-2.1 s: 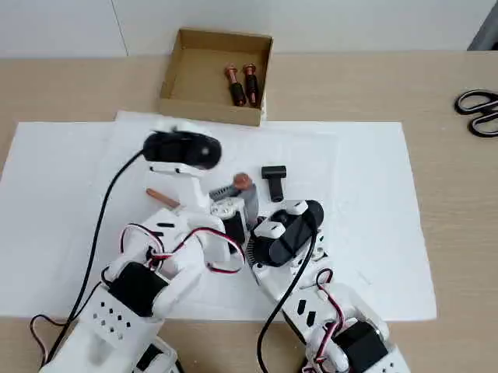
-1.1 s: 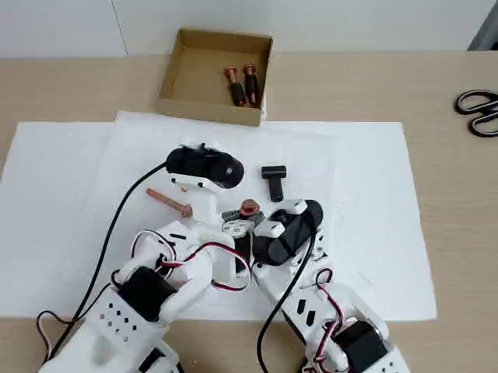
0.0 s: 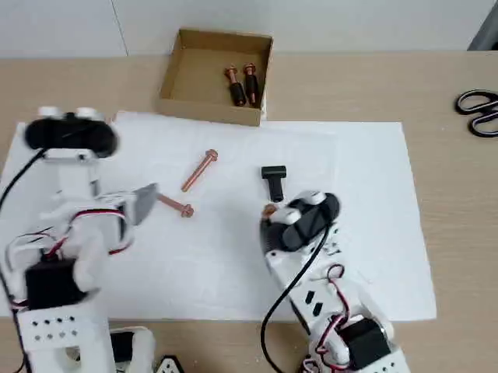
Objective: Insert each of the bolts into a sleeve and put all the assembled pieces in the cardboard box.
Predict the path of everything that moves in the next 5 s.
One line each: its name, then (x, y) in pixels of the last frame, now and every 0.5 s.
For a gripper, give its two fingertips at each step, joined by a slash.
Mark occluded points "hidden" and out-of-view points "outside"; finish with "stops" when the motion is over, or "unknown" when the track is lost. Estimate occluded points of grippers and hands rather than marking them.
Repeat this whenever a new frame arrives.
copper bolt: (273, 225) hidden (237, 80) hidden hidden (225, 98) stops
black sleeve: (274, 226) hidden hidden hidden hidden (226, 101) stops
black sleeve: (275, 190) hidden (275, 190) (275, 190) hidden (275, 190) (275, 190) (275, 190) (276, 189) (277, 189) (278, 175)
left gripper: (100, 183)/(156, 185) (80, 195)/(137, 188) (86, 211)/(142, 205) (87, 213)/(142, 207) (87, 214)/(143, 210) stops
right gripper: (264, 225)/(280, 218) (261, 159)/(276, 152) (233, 85)/(247, 80) (226, 94)/(238, 89) (221, 97)/(244, 86) (226, 89)/(253, 77) (254, 98)/(282, 93) (264, 148)/(292, 145) (266, 178)/(291, 175) (268, 184)/(286, 182) (270, 172)/(285, 170)

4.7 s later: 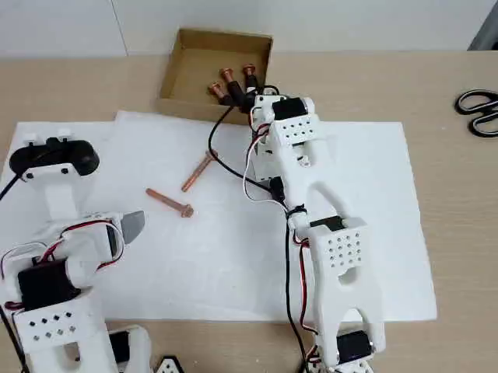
copper bolt: (200, 170) (200, 170) (200, 170) (199, 166) (193, 147) (187, 127) (182, 119) (187, 158) (213, 181) (236, 175) (247, 156)
black sleeve: (277, 189) (281, 170) (299, 166) (318, 162) hidden hidden hidden (341, 181) hidden (292, 218) (286, 218)
left gripper: (87, 215)/(143, 211) (102, 209)/(153, 210) (161, 173)/(190, 189) (187, 155)/(204, 165) (184, 138)/(199, 146) (181, 122)/(193, 127) (177, 115)/(189, 118) (181, 147)/(195, 148) (206, 166)/(220, 168) (228, 157)/(242, 158) (234, 136)/(251, 137)
right gripper: (269, 186)/(284, 184) (274, 166)/(289, 164) (290, 163)/(306, 159) (310, 159)/(327, 155) (313, 154)/(330, 149) (315, 148)/(333, 143) (321, 154)/(339, 149) (312, 196)/(330, 189) (285, 216)/(302, 207) (282, 220)/(300, 214) (275, 220)/(293, 214)

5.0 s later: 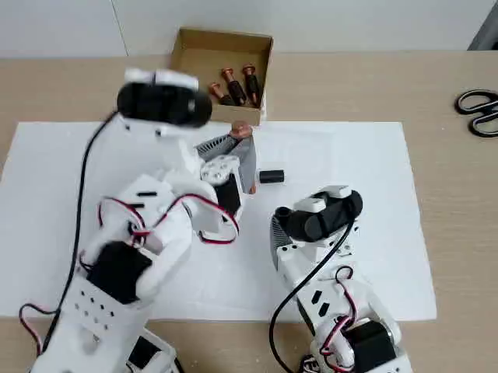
copper bolt: (247, 156) (259, 177) (267, 191) (268, 201) (270, 213) (271, 215) (272, 225) (292, 210) (275, 165) (249, 113) (226, 90)
black sleeve: (286, 218) (279, 223) (274, 226) (274, 227) (274, 227) (274, 226) (274, 229) (293, 213) hidden hidden hidden
left gripper: (234, 136)/(251, 137) (248, 156)/(264, 158) (256, 170)/(272, 173) (257, 183)/(274, 187) (260, 200)/(278, 206) (261, 203)/(285, 219) (236, 206)/(266, 224) (131, 177)/(170, 178) (107, 173)/(148, 170) (108, 175)/(148, 173) (108, 177)/(149, 176)
right gripper: (275, 220)/(293, 214) (268, 227)/(286, 219) (263, 232)/(281, 223) (264, 233)/(281, 224) (265, 233)/(282, 223) (265, 232)/(282, 223) (264, 234)/(282, 224) (281, 212)/(300, 205) (267, 167)/(283, 161) (243, 119)/(258, 112) (227, 92)/(244, 85)

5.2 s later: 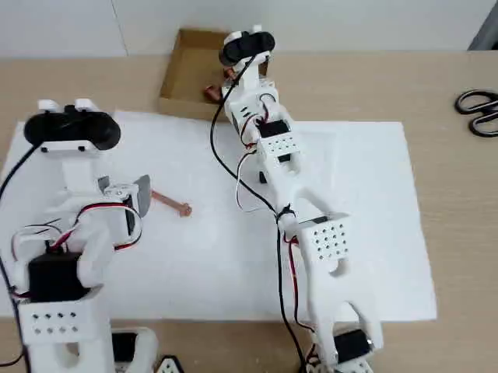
black sleeve: (272, 176) (272, 176) (272, 176) (272, 176) hidden hidden hidden hidden hidden (340, 161) (340, 161)
left gripper: (108, 177)/(149, 176) (108, 177)/(149, 176) (108, 177)/(149, 176) (108, 177)/(149, 176) (108, 177)/(149, 176) (108, 177)/(149, 176) (108, 177)/(149, 176) (109, 176)/(149, 179) (135, 189)/(158, 207) (160, 196)/(164, 220) (169, 191)/(169, 207)
right gripper: (225, 96)/(247, 86) (244, 73)/(267, 67) (276, 89)/(300, 88) (277, 114)/(298, 108) (274, 145)/(290, 133) (269, 179)/(278, 161) (269, 186)/(275, 170) (278, 171)/(285, 158) (309, 157)/(319, 145) (329, 165)/(341, 152) (333, 169)/(345, 155)

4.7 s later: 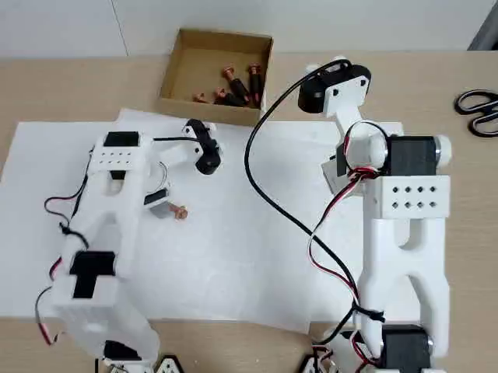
copper bolt: (166, 204) (171, 194) hidden (170, 153) (176, 180) (177, 183) (177, 183) (177, 181) (170, 170) (173, 163) (201, 171)
black sleeve: (340, 161) (340, 161) (340, 161) (342, 162) (338, 174) (335, 174) (335, 174) (335, 174) (341, 185) (350, 202) hidden
left gripper: (165, 194)/(163, 218) (171, 188)/(172, 201) (174, 166)/(179, 175) (166, 149)/(176, 155) (172, 175)/(183, 178) (170, 178)/(185, 182) (170, 176)/(185, 180) (173, 171)/(184, 175) (166, 161)/(177, 164) (166, 152)/(179, 153) (192, 155)/(207, 154)
right gripper: (333, 169)/(345, 155) (333, 169)/(345, 155) (333, 169)/(345, 155) (334, 170)/(348, 156) (330, 183)/(345, 169) (328, 183)/(342, 169) (328, 183)/(342, 169) (328, 183)/(342, 169) (332, 193)/(349, 180) (320, 214)/(340, 203) (277, 226)/(294, 215)

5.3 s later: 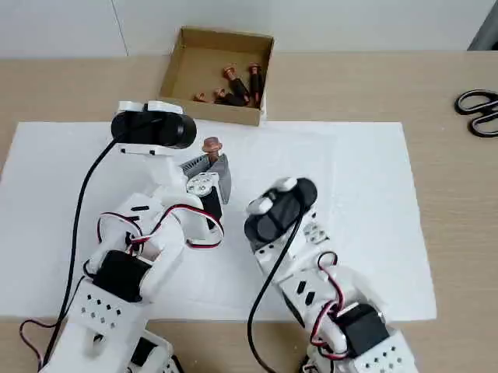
copper bolt: (219, 176) (229, 179) (240, 182) (243, 189) (240, 198) (246, 211) (251, 224) (252, 225) (278, 211) (259, 152) (240, 93)
black sleeve: hidden hidden (251, 222) (252, 224) (249, 225) (251, 227) (254, 229) (253, 228) (279, 215) hidden hidden
left gripper: (208, 156)/(224, 155) (219, 160)/(235, 160) (230, 164)/(246, 164) (232, 170)/(248, 170) (229, 183)/(246, 183) (234, 195)/(254, 199) (239, 207)/(263, 214) (210, 189)/(240, 194) (135, 211)/(174, 215) (140, 222)/(176, 227) (144, 233)/(178, 238)
right gripper: (251, 232)/(267, 222) (247, 231)/(263, 221) (242, 230)/(260, 220) (243, 231)/(261, 221) (240, 232)/(258, 222) (243, 232)/(260, 223) (246, 232)/(262, 223) (242, 230)/(261, 221) (268, 217)/(286, 210) (251, 159)/(267, 152) (234, 100)/(248, 94)

